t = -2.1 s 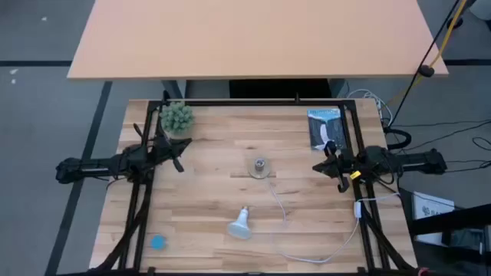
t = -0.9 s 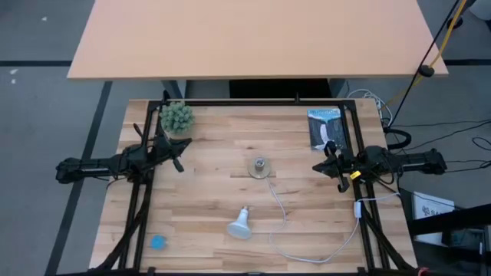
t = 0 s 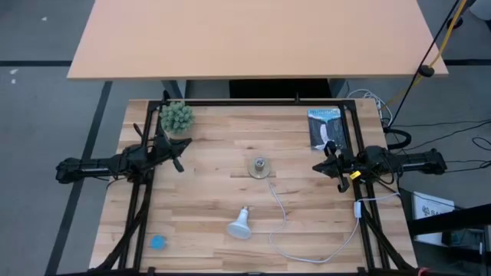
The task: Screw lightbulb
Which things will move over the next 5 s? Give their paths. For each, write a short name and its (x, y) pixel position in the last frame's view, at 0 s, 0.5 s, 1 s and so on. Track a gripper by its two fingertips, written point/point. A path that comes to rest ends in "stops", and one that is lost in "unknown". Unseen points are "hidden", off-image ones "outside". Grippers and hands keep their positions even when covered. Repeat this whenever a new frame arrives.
robot's left gripper: (192, 140)/(192, 140) (192, 140)/(192, 140) (192, 140)/(192, 140) (192, 140)/(192, 140) (192, 140)/(192, 140) (192, 140)/(192, 140) (193, 142)/(193, 142) (192, 140)/(193, 143) (191, 137)/(195, 145) (196, 144)/(199, 152) (210, 159)/(213, 168)

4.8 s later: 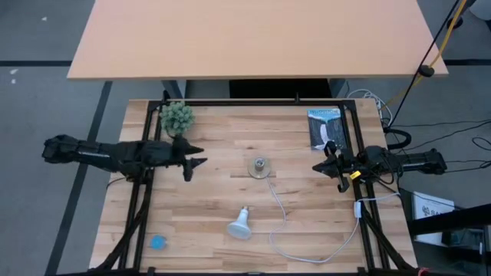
white light bulb: (240, 225) (240, 225) (240, 225) (240, 224) (238, 221) (234, 218) (232, 215) (232, 199) (234, 187) (238, 175) (240, 168)
robot's left gripper: (205, 151)/(208, 160) (221, 175)/(223, 185) (230, 198)/(233, 208) (230, 220)/(233, 231) (210, 201)/(215, 210) (217, 220)/(223, 229) (234, 227)/(238, 236) (226, 214)/(232, 223) (228, 208)/(235, 215) (234, 187)/(240, 195) (226, 171)/(232, 178)

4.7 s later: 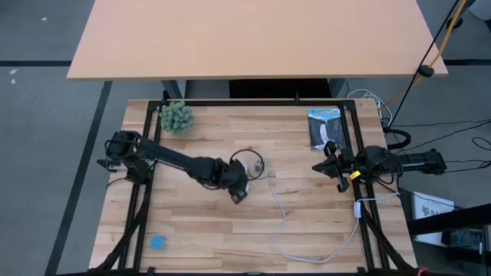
white light bulb: (240, 169) (241, 167) (241, 165) (242, 163) (241, 162) (238, 156) (236, 150) (242, 146) (247, 156) (253, 154) (258, 152)
robot's left gripper: (233, 177)/(239, 184) (226, 164)/(233, 171) (238, 173)/(245, 177) (237, 170)/(246, 172) (233, 172)/(241, 175) (230, 162)/(238, 167) (230, 157)/(236, 160) (242, 145)/(248, 149) (249, 157)/(254, 163) (255, 162)/(257, 170) (263, 152)/(265, 160)

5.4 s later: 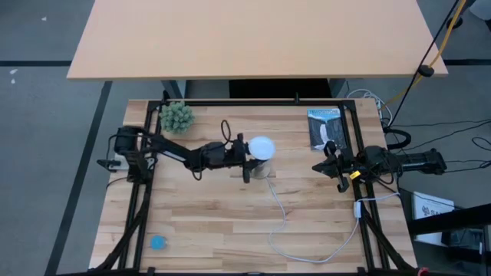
robot's right gripper: (313, 168)/(313, 168) (313, 167)/(313, 167) (302, 168)/(302, 168) (296, 167)/(296, 167) (287, 170)/(287, 170) (277, 162)/(277, 162) (276, 162)/(277, 156) (270, 157)/(272, 150) stops

